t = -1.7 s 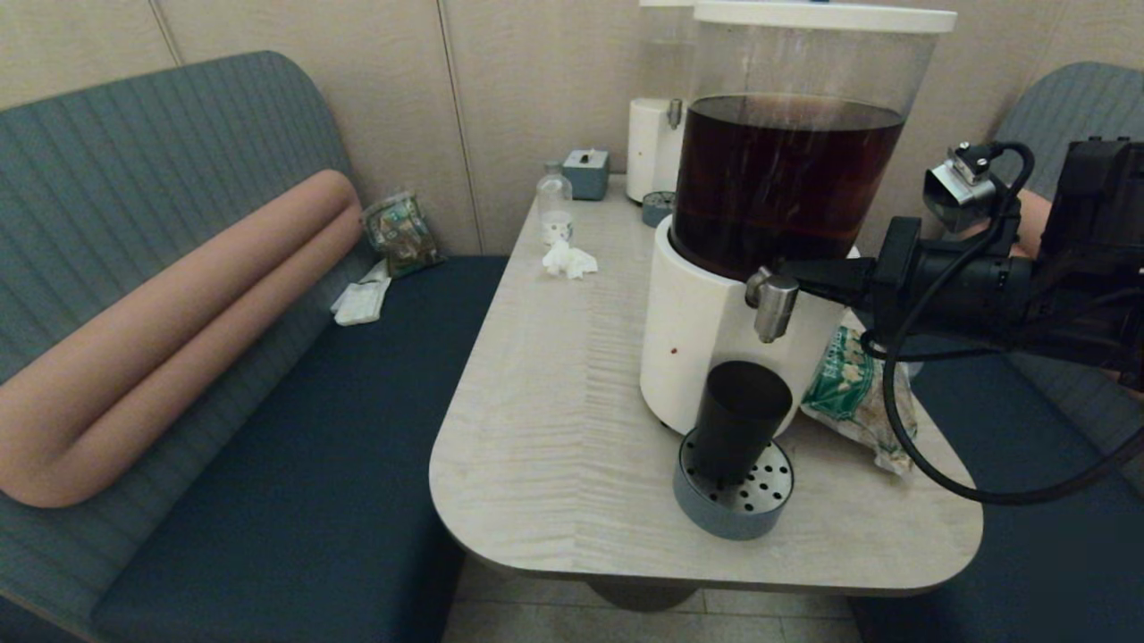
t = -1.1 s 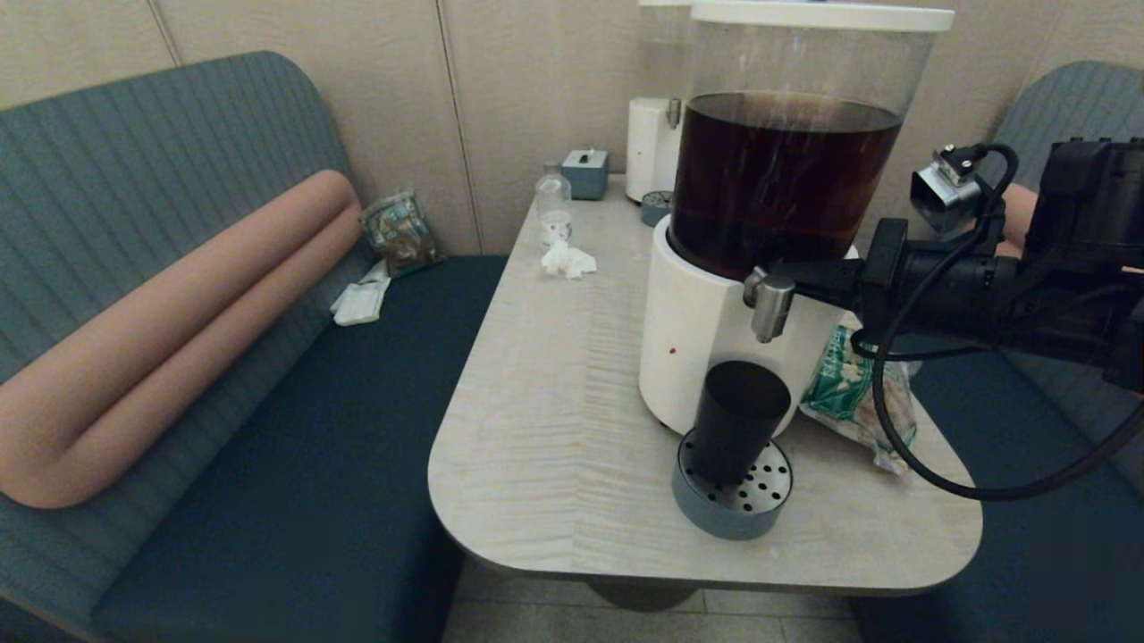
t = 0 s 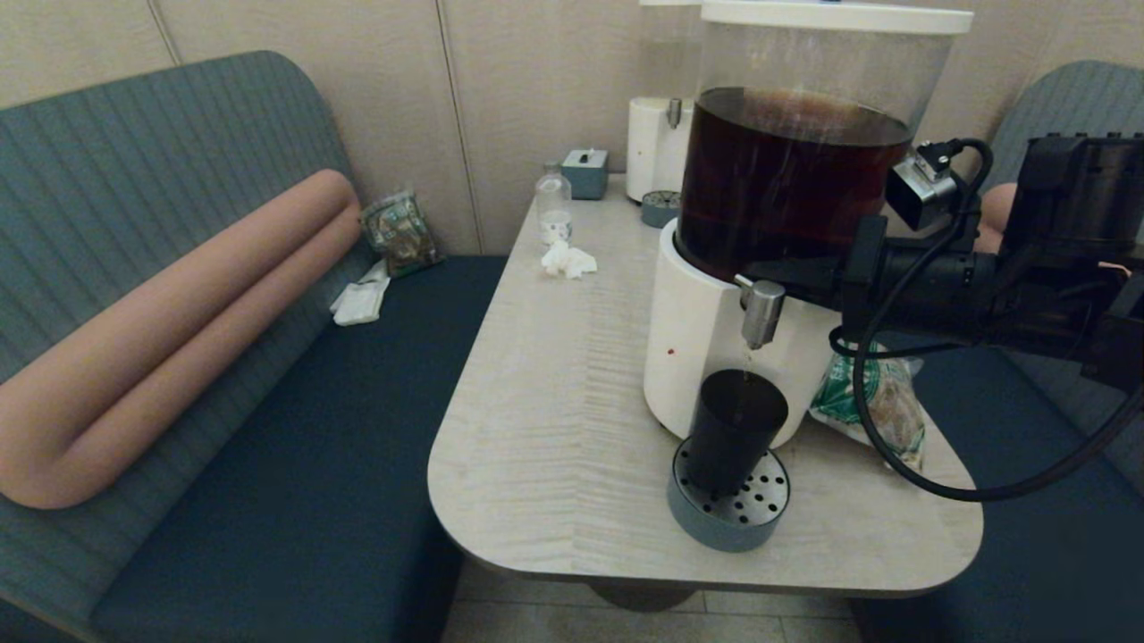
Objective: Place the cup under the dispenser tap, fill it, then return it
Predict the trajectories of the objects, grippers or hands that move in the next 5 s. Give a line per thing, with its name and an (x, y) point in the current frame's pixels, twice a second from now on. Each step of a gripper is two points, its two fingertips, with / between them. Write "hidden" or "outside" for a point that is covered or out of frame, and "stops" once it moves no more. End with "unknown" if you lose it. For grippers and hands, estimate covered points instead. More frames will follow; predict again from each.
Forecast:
right gripper: (745, 266)/(742, 275) (763, 256)/(760, 265) (786, 247)/(782, 256) (826, 250)/(823, 259) (908, 267)/(905, 275) (1064, 351)/(1061, 360) outside outside outside outside outside

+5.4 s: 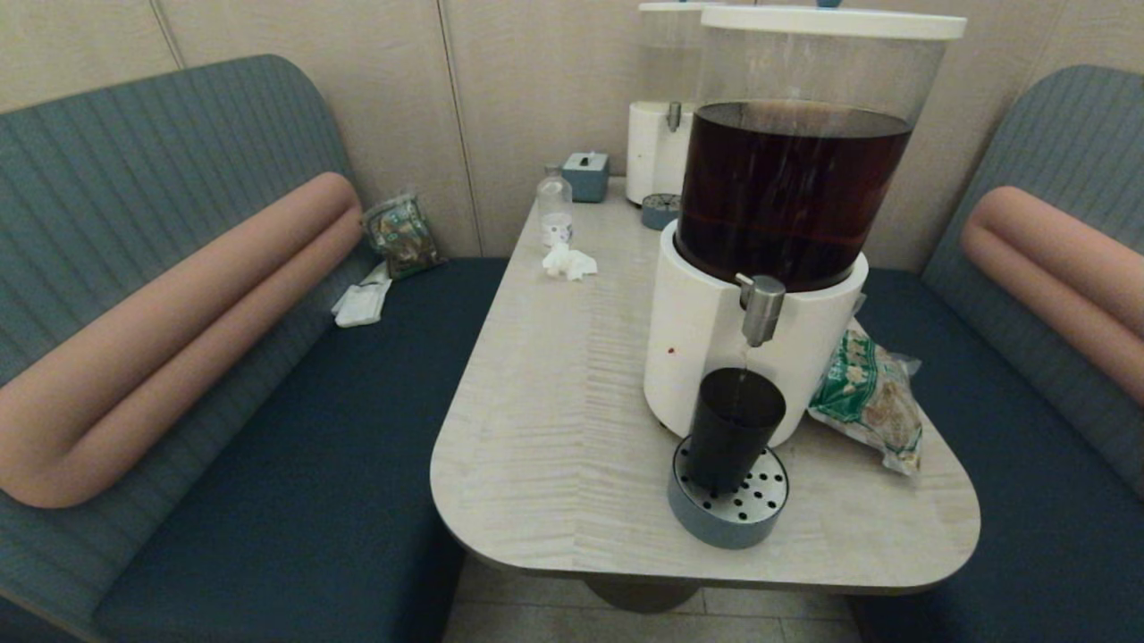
left gripper: outside outside outside outside (577, 311)/(581, 320) (624, 294)/(627, 303) (666, 280)/(670, 291) (697, 274)/(701, 284) (720, 274)/(724, 283) (740, 271)/(743, 280) (754, 264)/(757, 273)

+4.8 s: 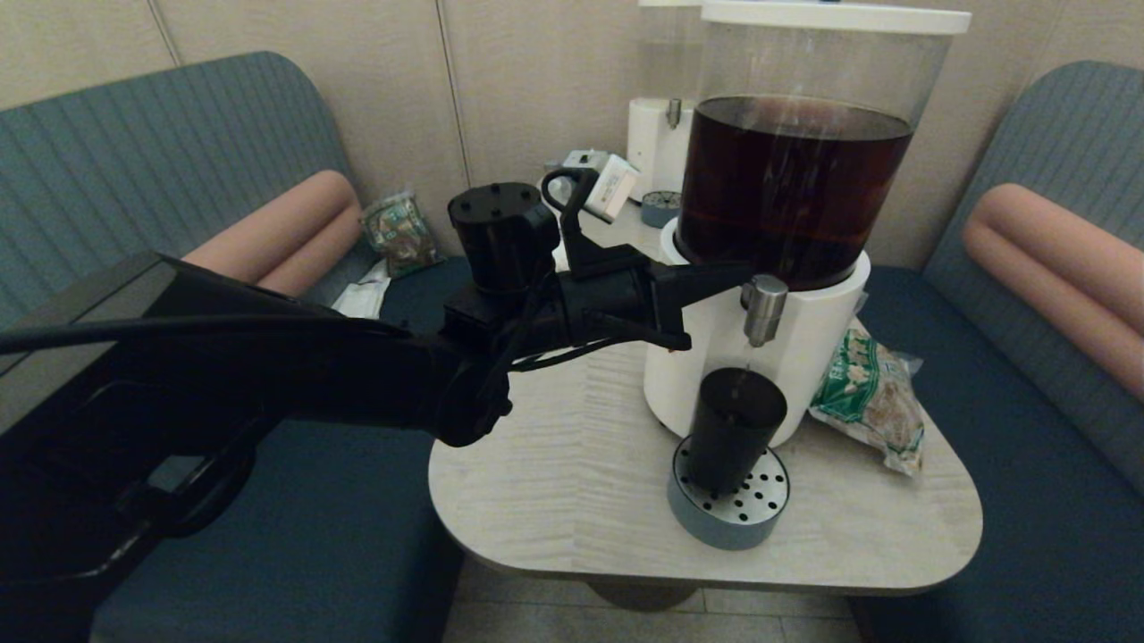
left gripper: (751, 266)/(754, 275) (759, 263)/(763, 272) (769, 259)/(773, 268) (772, 254)/(775, 263) (773, 247)/(777, 257) (758, 231)/(761, 242) (668, 188)/(672, 201) (462, 257)/(470, 270) (323, 368)/(349, 397) (350, 370)/(385, 442) (444, 342)/(472, 432)

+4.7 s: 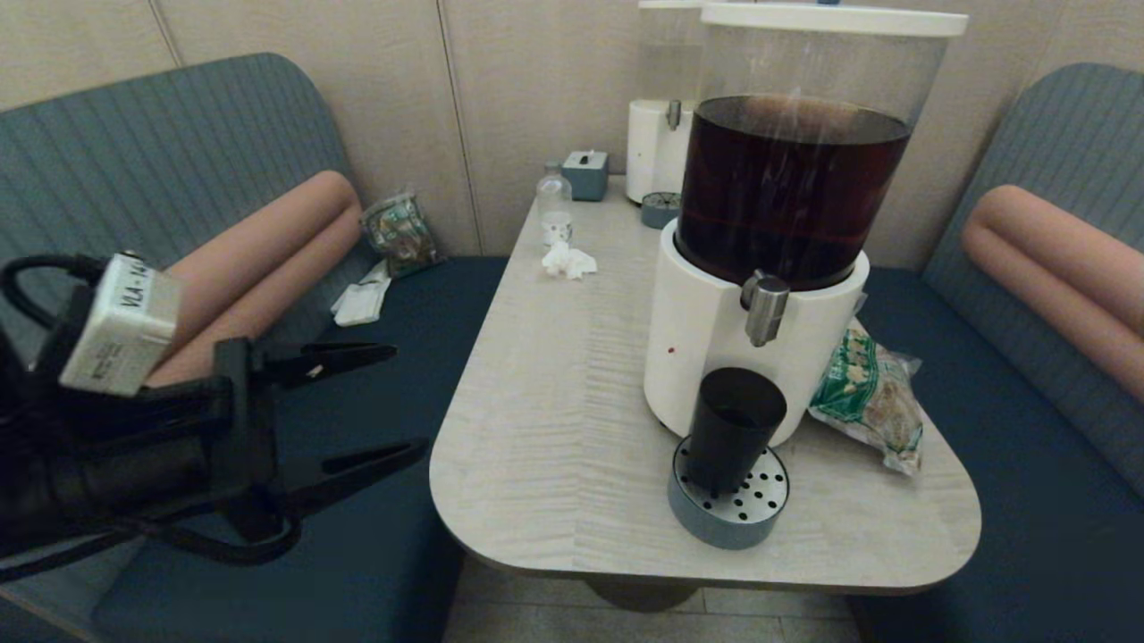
left gripper: (395, 350)/(429, 446) (488, 335)/(510, 420) (570, 336)/(591, 409) (626, 350)/(653, 420) (670, 368)/(702, 441) (696, 383)/(730, 461) (713, 393)/(751, 468) (730, 395)/(769, 465) (739, 394)/(773, 453) (747, 393)/(776, 440) (750, 394)/(776, 435)

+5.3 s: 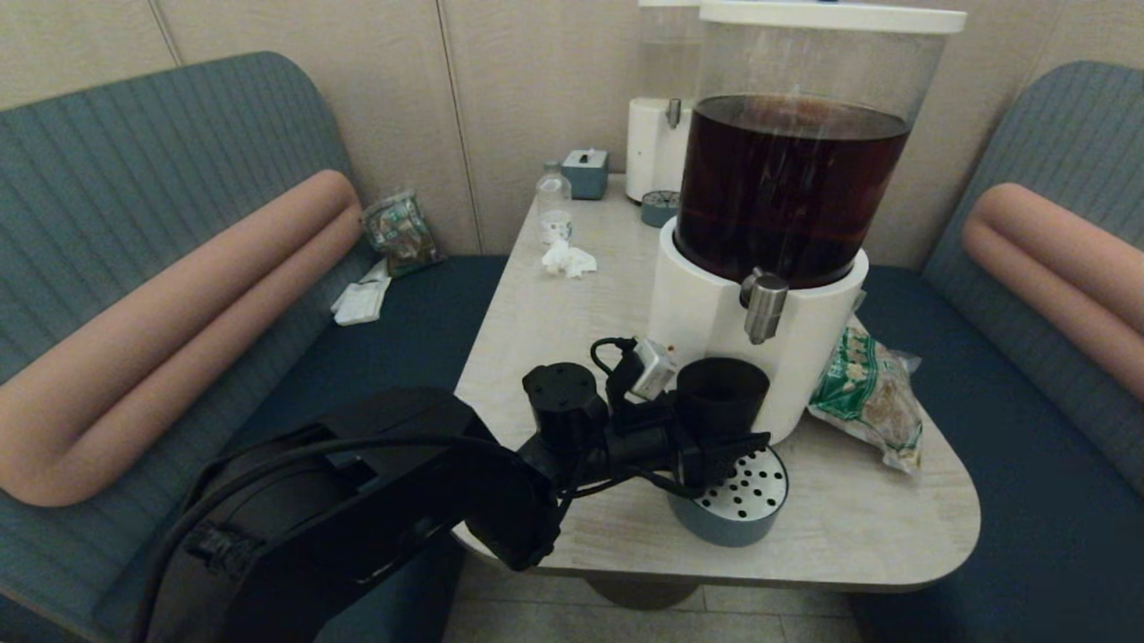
black cup: (719, 420) (698, 403) (654, 373) (579, 338) (512, 309) (507, 326) (505, 343) stops
left gripper: (744, 397)/(770, 438) (727, 382)/(753, 423) (685, 354)/(708, 389) (602, 316)/(630, 346) (528, 285)/(561, 310) (515, 303)/(550, 327) (510, 321)/(546, 344) (503, 326)/(545, 350) (491, 332)/(545, 359) (482, 338)/(536, 367) (474, 335)/(521, 363)

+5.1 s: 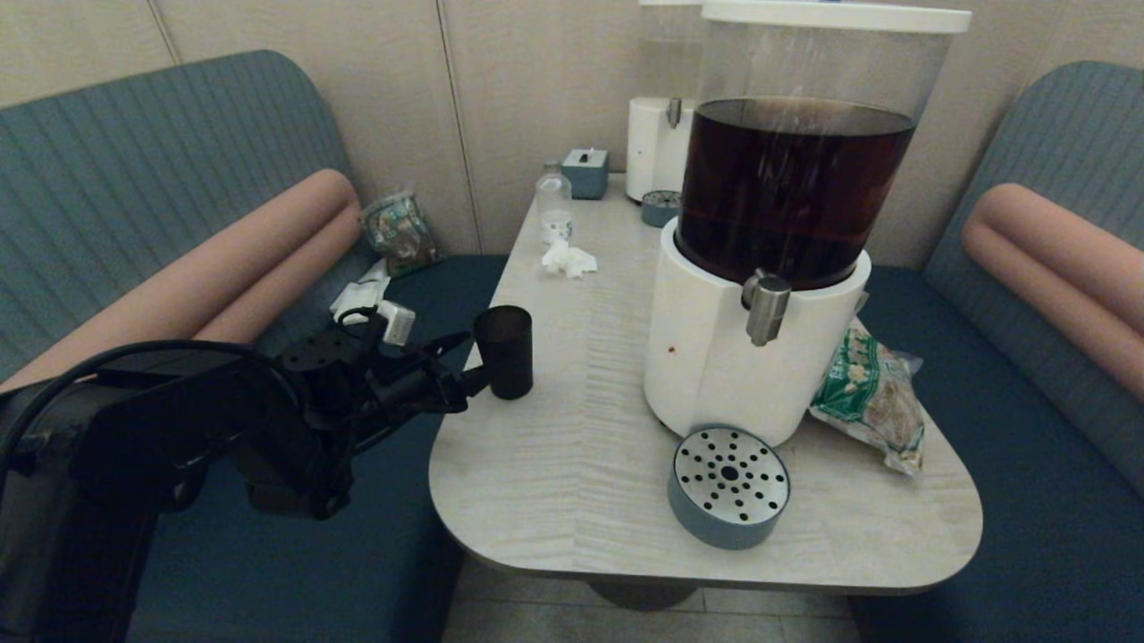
left gripper: (472, 334)/(517, 363) (452, 353)/(494, 383) (432, 372)/(471, 404) (359, 372)/(372, 384) outside outside outside outside outside outside outside

